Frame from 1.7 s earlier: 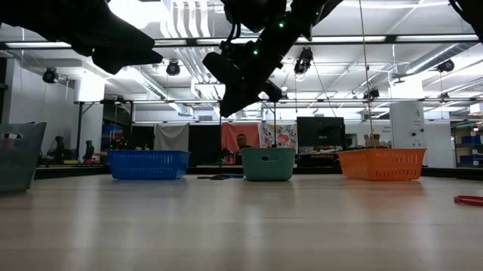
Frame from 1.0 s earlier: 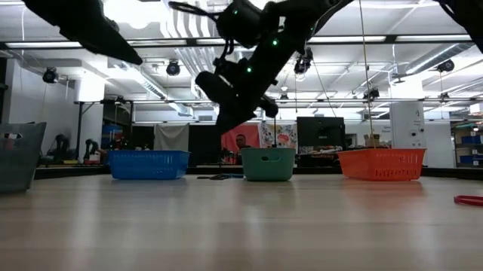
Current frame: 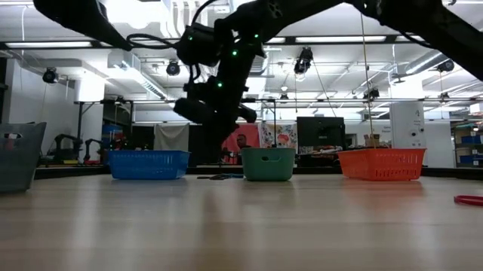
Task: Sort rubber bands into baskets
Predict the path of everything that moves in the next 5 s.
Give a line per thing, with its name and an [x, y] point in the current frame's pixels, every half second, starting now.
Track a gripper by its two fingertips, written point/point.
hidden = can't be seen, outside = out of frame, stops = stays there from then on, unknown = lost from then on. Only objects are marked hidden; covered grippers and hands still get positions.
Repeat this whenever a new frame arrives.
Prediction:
robot's left gripper: [131, 48]/[129, 47] [120, 37]/[118, 32] [119, 42]/[117, 38] [119, 43]/[117, 39] [118, 49]/[112, 43] [145, 64]/[139, 64] [190, 92]/[187, 95] [212, 143]/[212, 147] [220, 168]/[222, 173] [218, 172]/[219, 176] [216, 176]/[216, 176]
robot's right gripper: [209, 152]/[210, 152] [213, 163]/[214, 163] [214, 176]/[215, 175] [202, 179]/[203, 179] [190, 163]/[191, 162] [219, 115]/[219, 115] [251, 70]/[252, 71] [250, 81]/[251, 82] stops

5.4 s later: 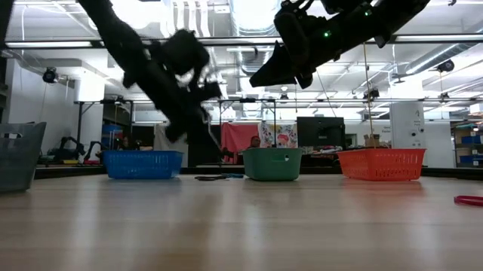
robot's left gripper: [222, 157]/[222, 157] [212, 110]/[212, 110] [219, 165]/[219, 165] [218, 169]/[219, 171] [217, 174]/[219, 178] [217, 177]/[217, 178] [219, 150]/[219, 150] [212, 132]/[212, 132] [214, 162]/[217, 164] [214, 175]/[216, 178] [215, 179]/[215, 179]
robot's right gripper: [251, 83]/[251, 83] [251, 84]/[252, 84] [253, 87]/[253, 87] [252, 87]/[253, 87] [253, 88]/[254, 89] [254, 90]/[254, 90] stops

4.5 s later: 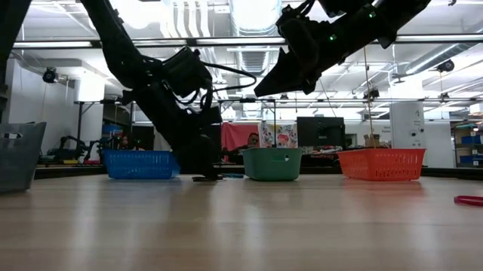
black rubber band: [208, 178] [209, 176] [210, 174] [211, 172] hidden hidden hidden [48, 196] stops
robot's left gripper: [214, 175]/[216, 178] [215, 179]/[215, 179] [220, 163]/[220, 163] [214, 119]/[214, 119] [161, 21]/[161, 21] outside outside [27, 107]/[27, 107] [70, 138]/[58, 137] [78, 143]/[37, 144] [85, 157]/[53, 162]
robot's right gripper: [255, 92]/[256, 93] [255, 93]/[256, 93] [255, 93]/[256, 93] [255, 93]/[256, 93] [256, 94]/[256, 94] [256, 93]/[256, 94] [256, 93]/[256, 94] [254, 91]/[255, 92] [254, 91]/[255, 91] [255, 91]/[255, 91] [264, 99]/[264, 100]

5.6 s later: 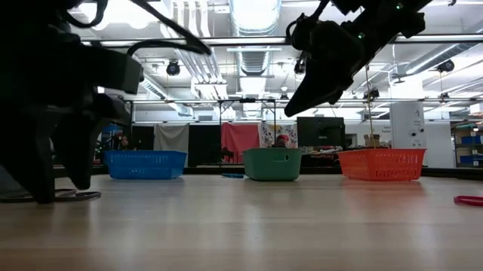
black rubber band: [48, 196] [43, 192] [54, 122] [63, 66] hidden hidden hidden hidden hidden hidden hidden
robot's left gripper: [82, 185]/[49, 196] [72, 196]/[58, 201] [99, 152]/[99, 152] [49, 20]/[49, 20] outside outside [16, 71]/outside outside outside [135, 3]/[130, 0] outside
robot's right gripper: [286, 112]/[286, 113] [289, 115]/[289, 115] [289, 115]/[289, 115] [289, 118]/[289, 119] [285, 114]/[286, 115] [283, 112]/[283, 112] [265, 87]/[265, 88] [240, 85]/[241, 85] [231, 98]/[232, 98] [236, 109]/[237, 109] [229, 103]/[230, 103]

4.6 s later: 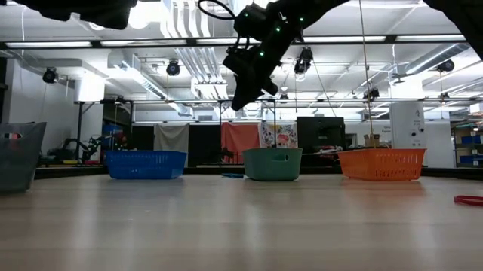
robot's left gripper: outside outside [136, 5]/[132, 4] [139, 13]/[136, 11] [123, 28]/[121, 27] stops
robot's right gripper: [234, 108]/[235, 108] [227, 101]/[228, 101] [224, 102]/[225, 103] [220, 130]/[221, 130] [216, 146]/[217, 146] [222, 159]/[222, 159] [220, 161]/[221, 161] [224, 163]/[225, 163] [226, 166]/[226, 166] [223, 172]/[223, 172] [223, 170]/[223, 169]

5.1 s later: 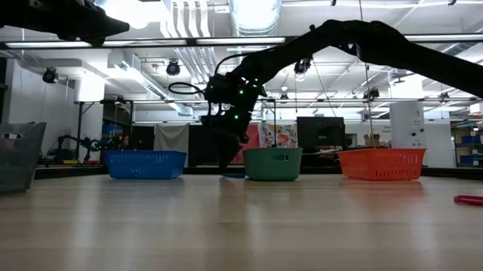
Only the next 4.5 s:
blue rubber band: [234, 175] [234, 175] [230, 175] [220, 176] [216, 177] [216, 177] [214, 177] [198, 157] [153, 102] [138, 77]
robot's left gripper: [127, 27]/[125, 26] [127, 28]/[125, 27] [127, 29]/[125, 28] [128, 30]/[126, 29] [128, 30]/[125, 29] [128, 30]/[126, 29] [128, 30]/[126, 29] [128, 31]/[126, 30] [127, 44]/[112, 36] [130, 53]/[109, 44]
robot's right gripper: [222, 168]/[223, 168] [225, 168]/[225, 167] [224, 175]/[224, 174] [209, 163]/[209, 163] [204, 168]/[205, 168] [207, 177]/[209, 176] [204, 181]/[204, 181] [191, 150]/[191, 150] [147, 87]/[147, 87] [134, 54]/[134, 54]

